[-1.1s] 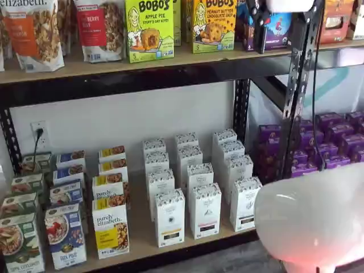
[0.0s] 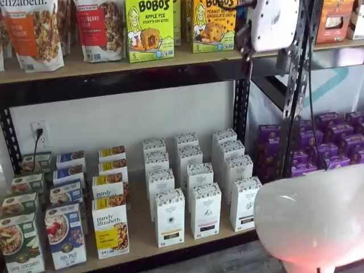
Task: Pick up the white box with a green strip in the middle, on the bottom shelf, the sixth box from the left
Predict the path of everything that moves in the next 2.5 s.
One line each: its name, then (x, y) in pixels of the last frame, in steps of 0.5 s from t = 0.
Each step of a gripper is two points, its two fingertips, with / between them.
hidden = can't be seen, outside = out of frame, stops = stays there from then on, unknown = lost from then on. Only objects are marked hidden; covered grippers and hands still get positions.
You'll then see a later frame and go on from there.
black two-finger gripper: (246, 77)/(279, 79) (235, 120)/(258, 119) (229, 155)/(234, 147) (227, 177)/(224, 166) (231, 188)/(227, 177) (234, 194)/(230, 183)

